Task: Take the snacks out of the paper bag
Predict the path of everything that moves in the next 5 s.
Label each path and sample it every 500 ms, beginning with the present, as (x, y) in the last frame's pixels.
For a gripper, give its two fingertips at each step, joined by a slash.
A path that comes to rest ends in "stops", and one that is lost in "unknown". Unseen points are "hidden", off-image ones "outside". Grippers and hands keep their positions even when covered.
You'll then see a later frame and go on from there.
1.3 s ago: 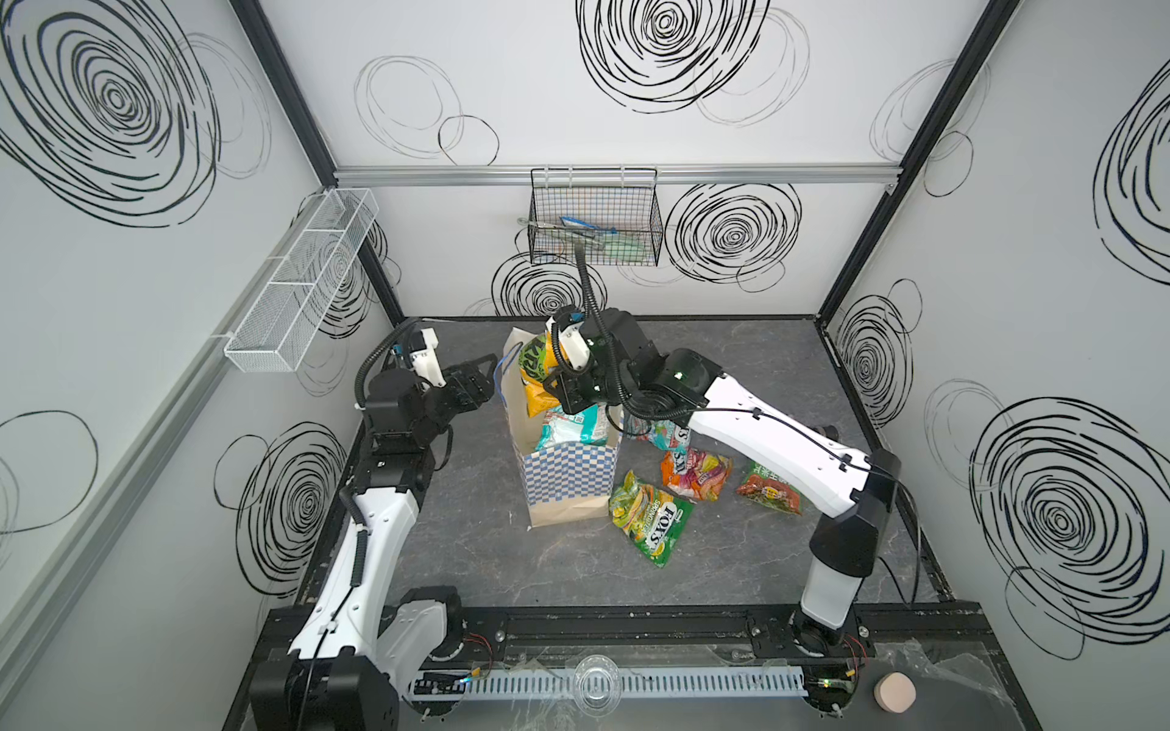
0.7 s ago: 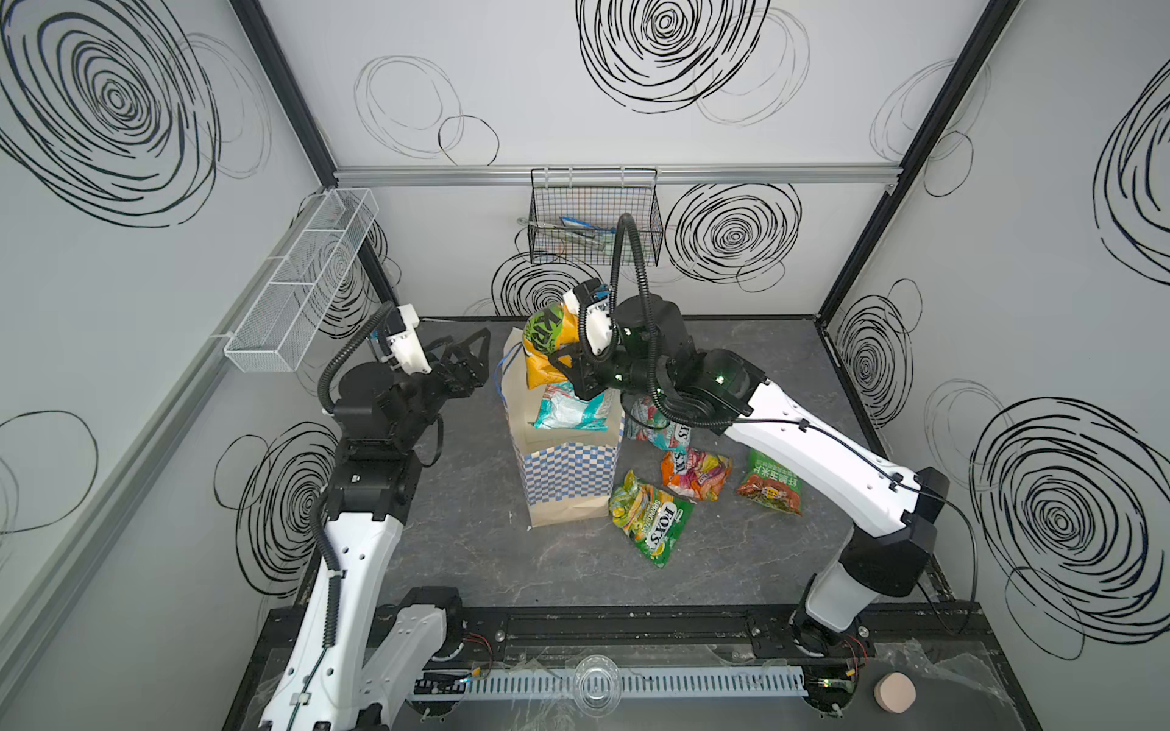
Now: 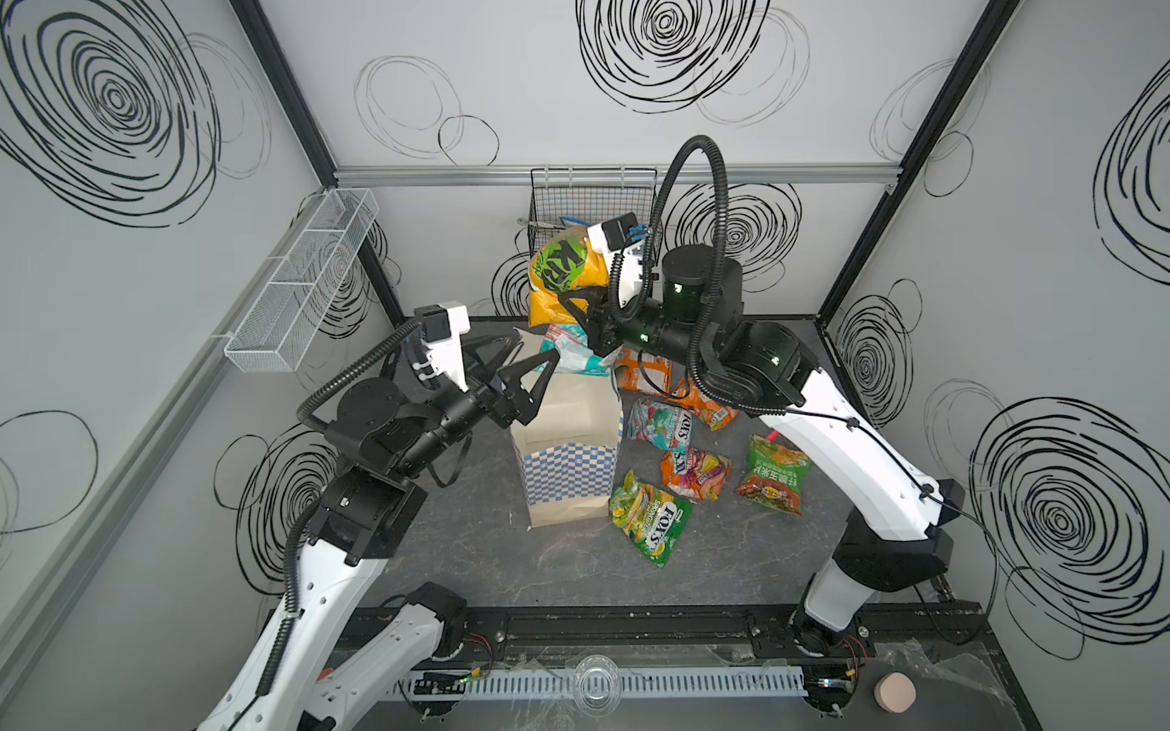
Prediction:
yellow snack bag: (569, 276) (671, 253) (757, 282) (759, 342) (751, 375) (744, 395) (741, 395) (743, 385) stops
teal snack bag: (576, 349) (654, 329) (732, 351) (745, 403) (742, 432) (740, 449) stops
robot's left gripper: (521, 333)/(558, 354) (614, 377)/(639, 432) (673, 440)/(697, 515) (662, 472)/(686, 542) (637, 476)/(664, 540) (636, 474)/(664, 537) (627, 468)/(658, 531) (607, 448)/(644, 508) (446, 364)/(510, 365) (396, 411)/(437, 382) (415, 442)/(459, 423)
robot's right gripper: (565, 292)/(571, 289) (674, 260)/(680, 258) (762, 288)/(768, 288) (754, 365)/(758, 366) (751, 395)/(754, 396) (733, 400)/(742, 404) (725, 392)/(755, 402) (743, 369)/(781, 379) (770, 384)/(812, 400) (777, 417)/(818, 438) (785, 396)/(827, 414)

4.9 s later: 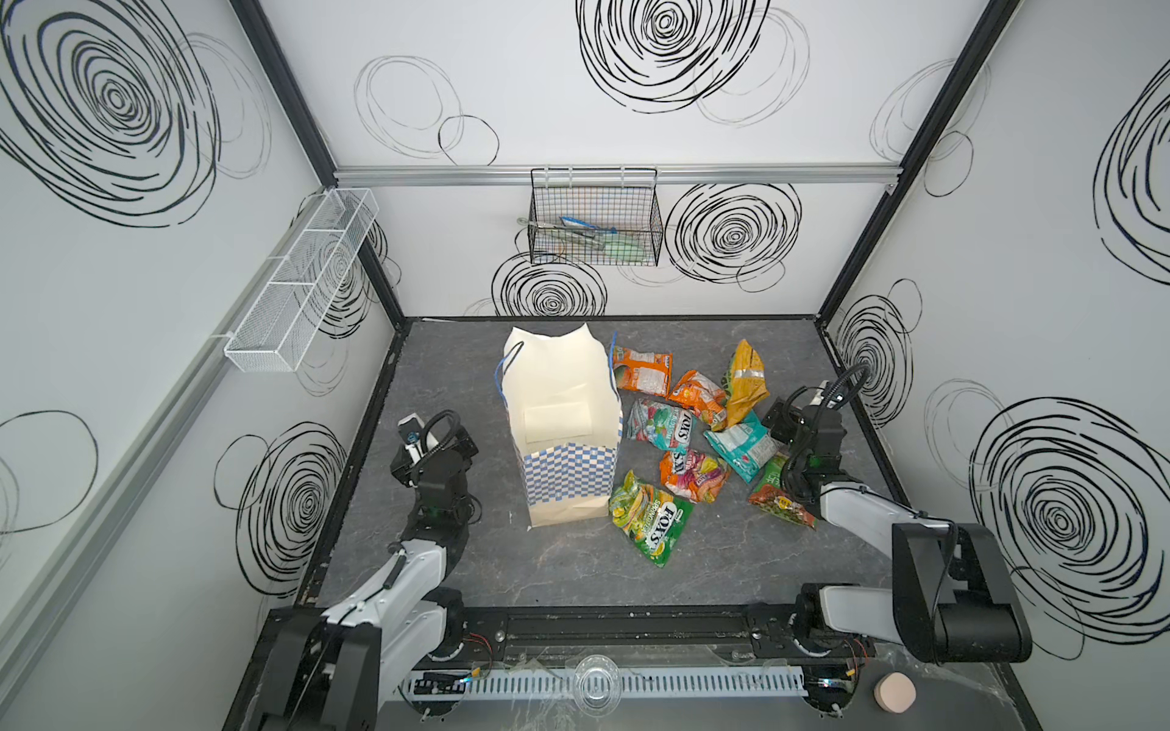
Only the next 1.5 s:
robot's left gripper: (406, 445)/(449, 421) (430, 434)/(474, 424) (441, 426)/(485, 420) (451, 415)/(495, 412)

